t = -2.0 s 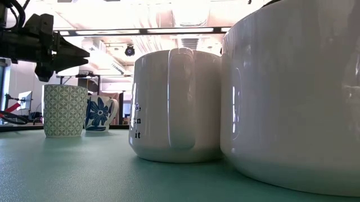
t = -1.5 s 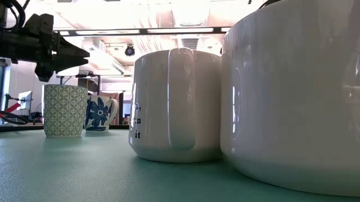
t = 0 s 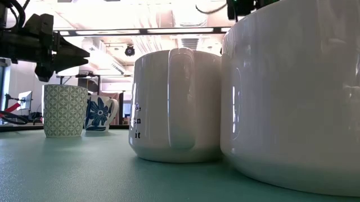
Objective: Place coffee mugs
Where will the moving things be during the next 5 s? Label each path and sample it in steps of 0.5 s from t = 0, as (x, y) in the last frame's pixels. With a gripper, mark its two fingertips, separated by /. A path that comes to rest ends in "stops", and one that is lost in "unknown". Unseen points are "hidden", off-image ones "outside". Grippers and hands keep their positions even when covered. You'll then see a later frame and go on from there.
robot's right gripper: (259, 81)/(260, 82) (216, 66)/(214, 69) (210, 96)/(207, 97) (215, 108)/(211, 108) (215, 112)/(214, 112) (243, 93)/(243, 93) (247, 87)/(247, 87) (251, 91)/(251, 91) (252, 98)/(253, 98) (252, 100)/(252, 99) (251, 103)/(252, 103)

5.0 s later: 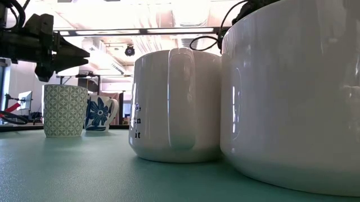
robot's right gripper: (252, 103)/(252, 103) (252, 103)/(252, 103) (253, 103)/(254, 103) (261, 99)/(262, 99) (265, 99)/(265, 99) (265, 99)/(265, 99) (260, 98)/(260, 98) (255, 99)/(255, 99) stops

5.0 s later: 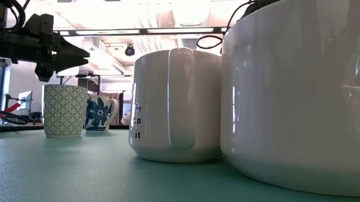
white mug with "let the adventure begin" text: (298, 94) (298, 94) (298, 94) (298, 94) (298, 94) (298, 94) (298, 94) (299, 92) (306, 87) (310, 100) (268, 105)
robot's right gripper: (253, 100)/(253, 99) (253, 99)/(253, 99) (252, 93)/(253, 93) (248, 83)/(250, 83) (240, 63)/(241, 64) (256, 62)/(253, 66) (254, 85)/(247, 90) (260, 108)/(251, 112) (281, 119)/(281, 119) (300, 102)/(300, 102) (271, 112)/(271, 112)

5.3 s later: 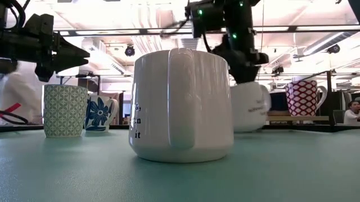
white mug with "let the adventure begin" text: (243, 107) (240, 111) (237, 114) (237, 114) (237, 114) (238, 114) (258, 113) (250, 115) (249, 115) (244, 115) (249, 115)
robot's right gripper: (243, 110)/(244, 110) (238, 112)/(239, 111) (237, 110)/(238, 110) (231, 107)/(231, 107) (220, 109)/(218, 107) (219, 118)/(218, 117) (252, 116)/(252, 116) (244, 118)/(246, 117) (237, 112)/(236, 111) (222, 112)/(221, 112) (224, 113)/(223, 113)

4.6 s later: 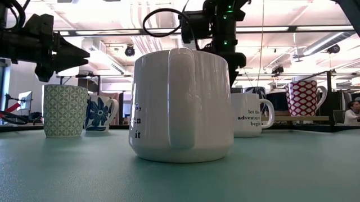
white mug with "let the adventure begin" text: (242, 115) (251, 115) (259, 114) (263, 110) (266, 106) (269, 102) (271, 101) (272, 101) stops
robot's right gripper: (222, 112)/(221, 112) (224, 113)/(224, 113) (250, 105)/(250, 105) (264, 97)/(264, 97) (268, 92)/(268, 92) (271, 97)/(271, 97) (273, 98)/(273, 98) (273, 99)/(273, 99) (263, 91)/(264, 91) (264, 93)/(266, 93) (273, 103)/(274, 103)

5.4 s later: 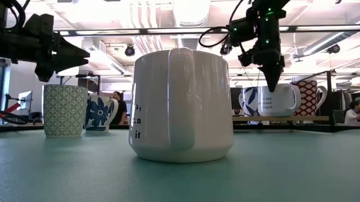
robot's right gripper: (274, 103)/(274, 103) (275, 103)/(275, 103) (276, 103)/(275, 103) (276, 103)/(275, 103) (275, 103)/(274, 103) (268, 92)/(268, 92) (256, 80)/(256, 82) (263, 58)/(260, 61) (282, 50)/(279, 53) (267, 34)/(265, 36) (265, 31)/(263, 33)

